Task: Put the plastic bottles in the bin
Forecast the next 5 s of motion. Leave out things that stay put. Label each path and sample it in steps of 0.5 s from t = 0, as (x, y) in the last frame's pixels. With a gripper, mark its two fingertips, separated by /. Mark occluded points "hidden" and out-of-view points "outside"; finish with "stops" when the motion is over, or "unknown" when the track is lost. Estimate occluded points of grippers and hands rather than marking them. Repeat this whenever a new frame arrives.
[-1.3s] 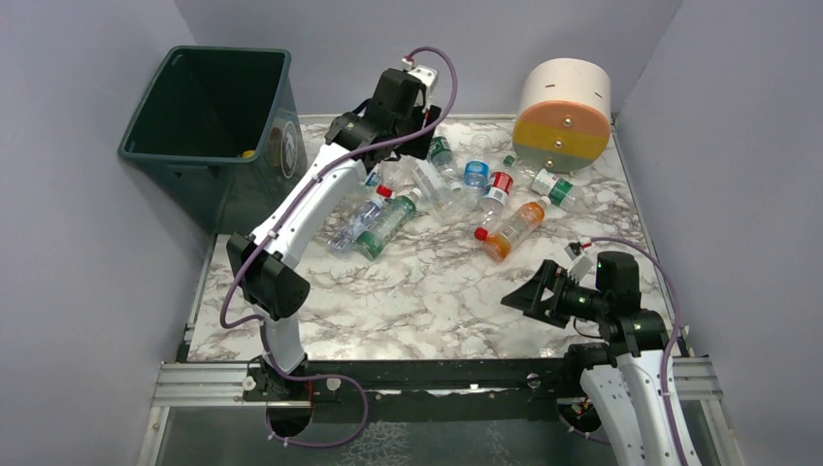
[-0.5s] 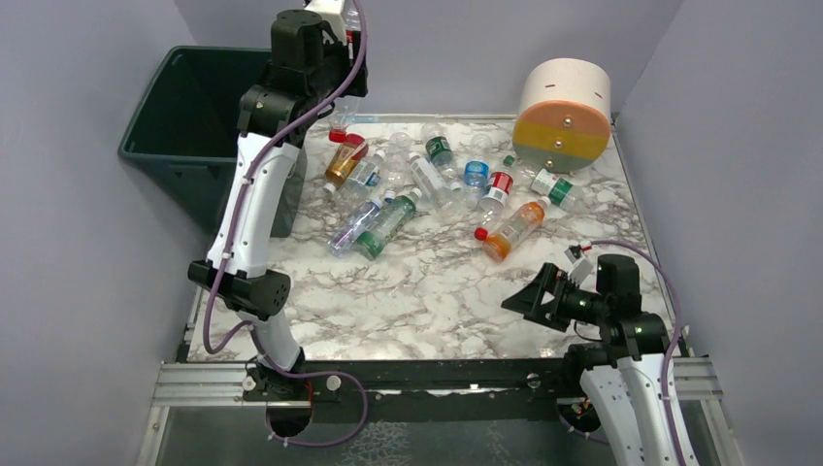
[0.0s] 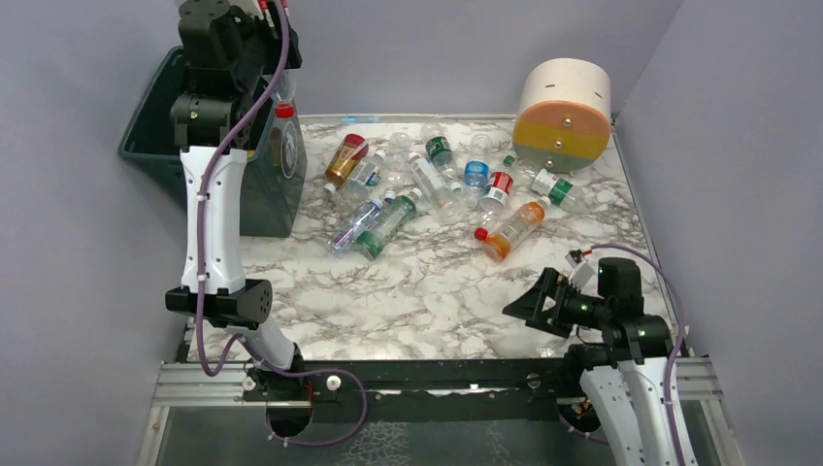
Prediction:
clear bottle with red cap: (278, 45) (262, 59) (247, 73) (231, 86) hidden hidden hidden hidden hidden hidden hidden
left gripper: (264, 62)/(297, 63) (248, 73)/(281, 69) (232, 83)/(264, 75) (216, 94)/(248, 81) (260, 86)/(295, 91) (305, 78)/(341, 100) (349, 71)/(387, 109) (399, 131)/(425, 173) (422, 173)/(440, 214) (424, 189)/(440, 224) (410, 198)/(434, 218)
right gripper: (503, 312)/(526, 324) (502, 314)/(525, 328) (501, 317)/(523, 331) (500, 319)/(522, 335) (500, 318)/(522, 333) (499, 316)/(521, 332) (499, 314)/(521, 331) (498, 302)/(520, 320) (495, 284)/(520, 306) (491, 259)/(514, 280) (489, 267)/(509, 286)

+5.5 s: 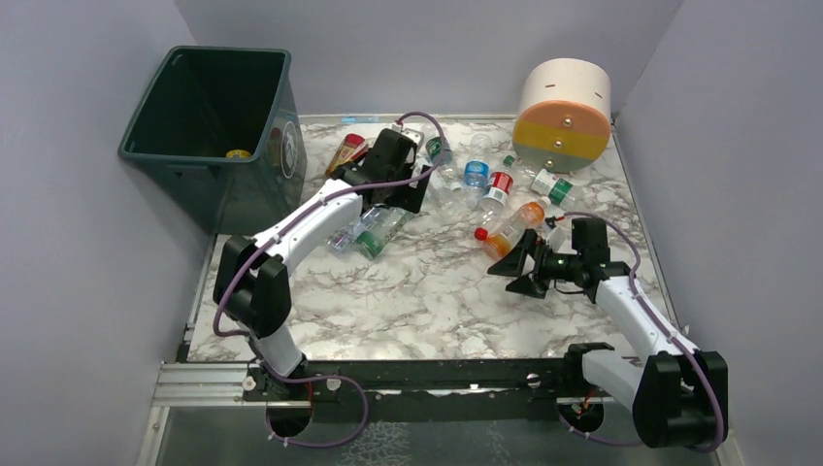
green tea bottle with white cap: (387, 225) (387, 225) (387, 225) (388, 226) (389, 226) (391, 227) (393, 228) (396, 221) (399, 205) (398, 178) (393, 170)
left gripper: (390, 203)/(419, 212) (383, 215)/(412, 225) (377, 227)/(404, 238) (377, 231)/(405, 243) (378, 235)/(406, 249) (377, 234)/(406, 249) (377, 233)/(405, 248) (381, 228)/(406, 241) (385, 213)/(410, 226) (386, 186)/(412, 197) (383, 157)/(408, 167)
right gripper: (487, 272)/(505, 290) (489, 275)/(507, 292) (491, 278)/(509, 293) (491, 280)/(510, 296) (491, 283)/(510, 298) (491, 286)/(510, 302) (491, 289)/(509, 305) stops

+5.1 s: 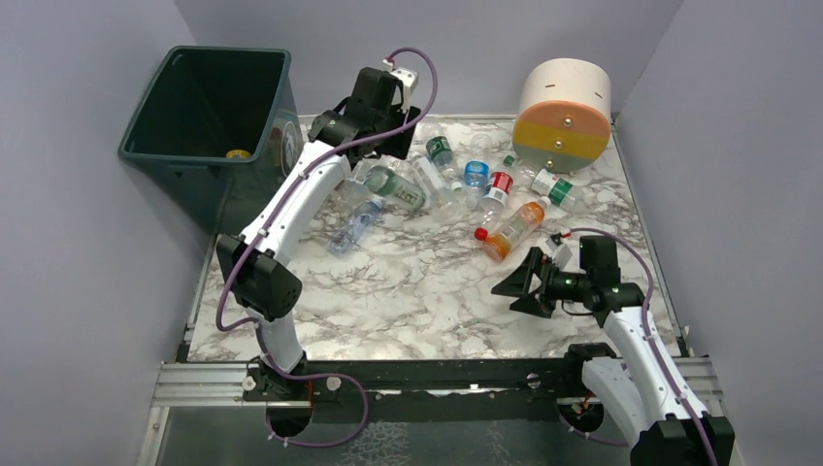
green tea bottle with white cap: (396, 188) (408, 263) (435, 318) (466, 352) (465, 351) (457, 346) (453, 342) (450, 339) (443, 324) (436, 309) (431, 296)
left gripper: (379, 149)/(405, 160) (370, 177)/(398, 188) (403, 211)/(407, 243) (427, 242)/(418, 292) (424, 247)/(418, 300) (423, 247)/(418, 300) (422, 246)/(418, 300) (421, 247)/(417, 301) (418, 246)/(416, 301) (414, 245)/(416, 299) (411, 245)/(418, 295)
right gripper: (491, 292)/(509, 309) (490, 295)/(508, 313) (486, 301)/(504, 319) (463, 341)/(489, 352) (455, 336)/(486, 351) (450, 328)/(481, 342) (445, 320)/(476, 333) (444, 317)/(474, 328) (437, 303)/(467, 312) (430, 288)/(461, 296) (424, 274)/(456, 282)

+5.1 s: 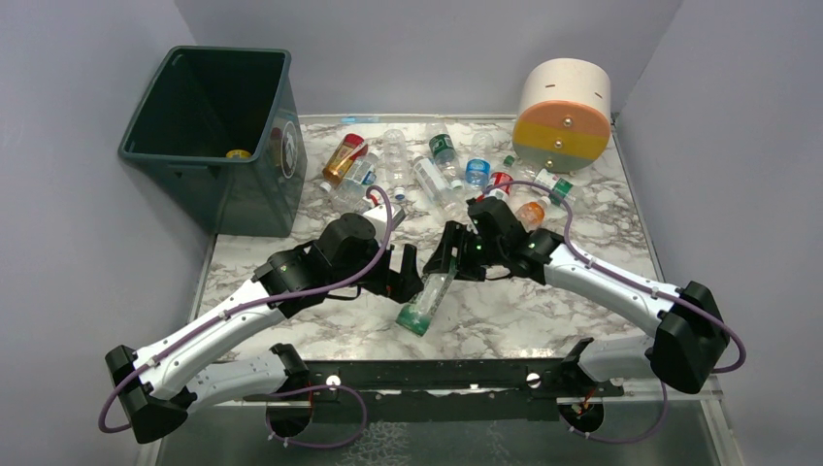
green tea bottle with white cap: (430, 293) (428, 289) (426, 284) (422, 277) (419, 280) (412, 268) (410, 265) (409, 264) (409, 263) stops
right gripper: (423, 272)/(455, 279) (421, 267)/(453, 274) (419, 263)/(451, 269) (417, 254)/(447, 260) (414, 254)/(445, 262) (408, 243)/(439, 250) (406, 242)/(437, 248) (406, 241)/(437, 247) (407, 240)/(438, 247) (408, 238)/(440, 248) (421, 244)/(450, 256)

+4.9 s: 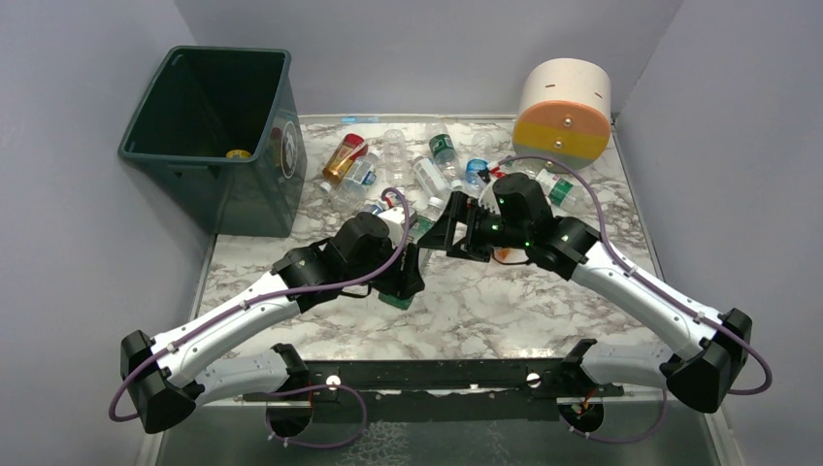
green tea bottle with white cap: (413, 259) (414, 257) (414, 256) (416, 255) (427, 228) (425, 186) (425, 155) (426, 121) (427, 100) (428, 90) (427, 74)
left gripper: (401, 256)/(423, 287) (401, 256)/(423, 286) (401, 256)/(423, 286) (403, 255)/(425, 285) (414, 230)/(436, 258) (410, 192)/(435, 217) (411, 165)/(438, 188) (409, 134)/(437, 153) (411, 116)/(442, 133) (411, 108)/(445, 125) (410, 95)/(445, 110)
right gripper: (417, 243)/(446, 255) (438, 247)/(468, 258) (444, 249)/(474, 261) (447, 252)/(477, 263) (455, 258)/(485, 269) (464, 266)/(493, 278) (460, 279)/(492, 292) (454, 286)/(487, 299) (447, 291)/(480, 304) (443, 295)/(476, 308) (438, 296)/(472, 309)

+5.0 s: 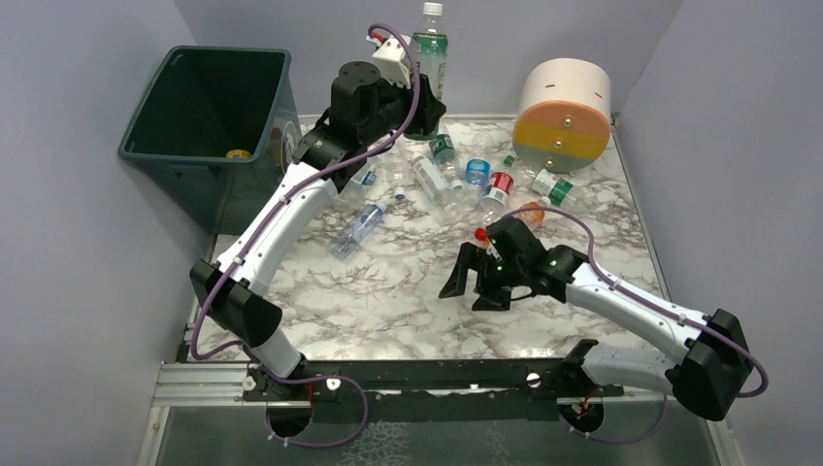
green tea bottle with white cap: (427, 75) (423, 60) (415, 40) (409, 30) (395, 20) (352, 8) (255, 17) (207, 45) (200, 72) (204, 85) (204, 85)
left gripper: (410, 95)/(445, 111) (407, 83)/(444, 98) (400, 62)/(440, 77) (395, 52)/(434, 66) (383, 45)/(421, 59) (341, 36)/(377, 44) (251, 55)/(284, 46) (207, 87)/(239, 72) (201, 111)/(233, 95) (206, 121)/(238, 104) (205, 122)/(240, 103)
right gripper: (438, 296)/(472, 309) (435, 296)/(468, 309) (435, 299)/(467, 312) (434, 301)/(466, 313) (432, 303)/(465, 315) (429, 305)/(461, 317) (426, 305)/(459, 318) (429, 312)/(461, 323) (431, 318)/(463, 327) stops

